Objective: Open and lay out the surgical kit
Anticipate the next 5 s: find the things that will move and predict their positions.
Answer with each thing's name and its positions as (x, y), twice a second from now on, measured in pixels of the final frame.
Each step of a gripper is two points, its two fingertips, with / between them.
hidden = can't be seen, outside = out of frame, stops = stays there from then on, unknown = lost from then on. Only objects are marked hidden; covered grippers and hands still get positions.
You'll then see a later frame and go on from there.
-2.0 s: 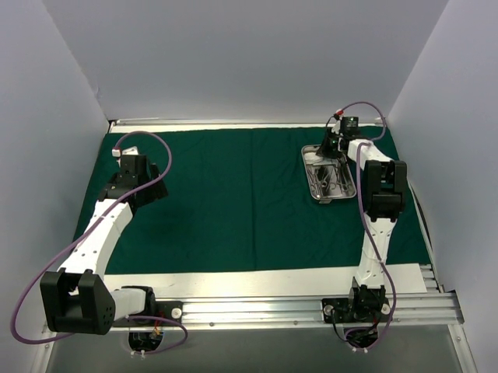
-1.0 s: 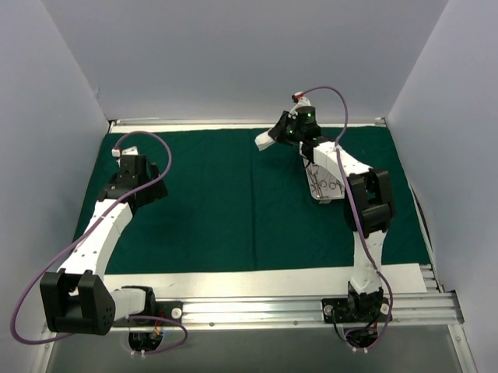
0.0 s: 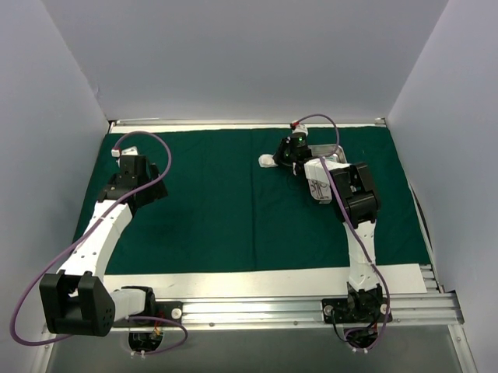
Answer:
right gripper: (275, 162)/(274, 158) (274, 164)/(273, 155) (279, 157)/(276, 151) (311, 151)/(309, 145) (316, 159)/(312, 152) (317, 162)/(311, 155) (319, 163)/(312, 156) (321, 164)/(311, 157) (323, 163)/(312, 157) (322, 165)/(316, 161) (323, 164)/(320, 162)

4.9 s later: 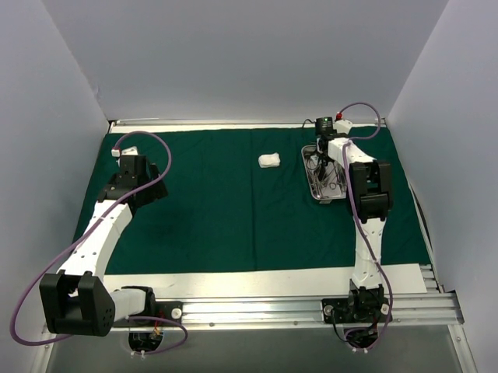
white and green packet: (320, 162) (320, 166) (309, 156) (298, 155) (287, 169) (277, 183) stops
right gripper: (323, 164)/(320, 162) (324, 165)/(322, 162) (314, 158)/(312, 155) (304, 158)/(302, 155) (292, 170)/(290, 167) (281, 183)/(279, 179) (278, 185)/(274, 178) (298, 169)/(294, 164) (318, 169)/(312, 165) (320, 174)/(312, 169) (321, 174)/(315, 169)

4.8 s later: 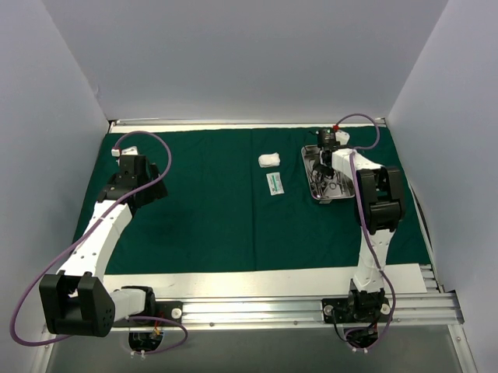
small curved metal instrument: (318, 176) (318, 176) (318, 176) (318, 176) (318, 176) (318, 176) (318, 175) hidden hidden hidden (282, 214)
right gripper: (321, 175)/(314, 170) (321, 171)/(316, 167) (322, 171)/(317, 168) (323, 172)/(318, 169) (321, 173)/(316, 170) (319, 173)/(315, 170) (319, 172)/(316, 170) (307, 179)/(304, 177) (288, 191)/(285, 189) (283, 210)/(281, 207) (284, 219)/(280, 216)

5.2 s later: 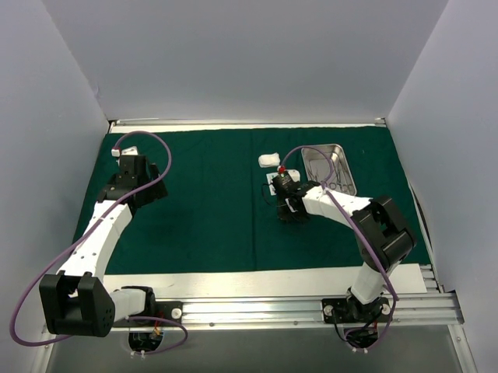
right gripper: (284, 220)/(279, 217) (283, 200)/(276, 197) (310, 181)/(304, 177) (321, 175)/(316, 172) (321, 176)/(315, 173) (319, 174)/(314, 171) (318, 172)/(312, 169) (314, 172)/(311, 169) (322, 171)/(319, 169) (316, 163)/(314, 161) (277, 193)/(274, 191)

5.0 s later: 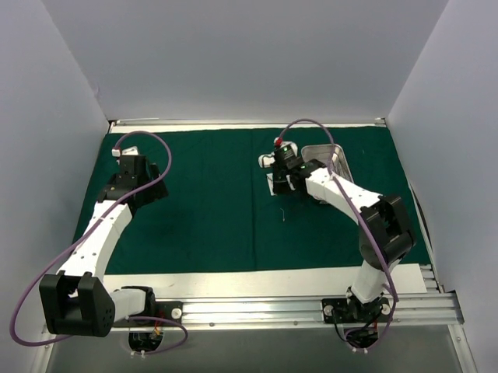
long steel tweezers: (343, 174) (343, 174) (343, 174) (343, 174) (343, 174) hidden (343, 174) (343, 174) (342, 175) (330, 167) (291, 160)
left gripper: (115, 174)/(155, 164) (115, 174)/(155, 164) (115, 174)/(155, 164) (115, 174)/(155, 164) (115, 174)/(155, 164) (115, 174)/(155, 164) (115, 174)/(155, 164) (115, 174)/(155, 164) (115, 174)/(155, 164) (123, 175)/(164, 165) (163, 175)/(208, 176)
right gripper: (276, 194)/(274, 191) (268, 222)/(265, 220) (268, 222)/(264, 219) (269, 221)/(263, 217) (270, 220)/(263, 217) (302, 177)/(296, 174) (332, 177)/(324, 172) (338, 178)/(330, 173) (340, 177)/(334, 173) (331, 166)/(328, 163) (296, 159)/(293, 156)

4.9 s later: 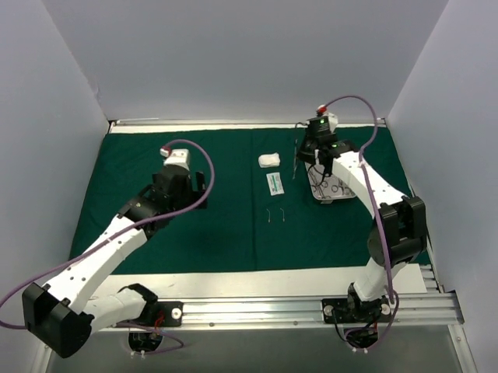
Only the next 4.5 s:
long steel tweezers: (295, 159) (266, 165) (268, 174) (264, 178) (264, 179) (250, 175) (234, 172) (219, 168) (192, 162) (165, 157)
left gripper: (156, 175)/(200, 173) (217, 176)/(260, 196) (231, 181)/(269, 206) (249, 185)/(264, 193) (255, 185)/(259, 188) (243, 181)/(247, 183) (229, 176)/(233, 177) (215, 172)/(219, 172) (188, 162)/(192, 163) (161, 157)/(165, 157)
right gripper: (300, 159)/(297, 155) (269, 165)/(266, 162) (266, 170)/(264, 166) (263, 174)/(261, 170) (264, 175)/(259, 170) (280, 173)/(270, 166) (296, 169)/(282, 161) (313, 166)/(294, 157) (317, 169)/(299, 162) (319, 171)/(301, 165)

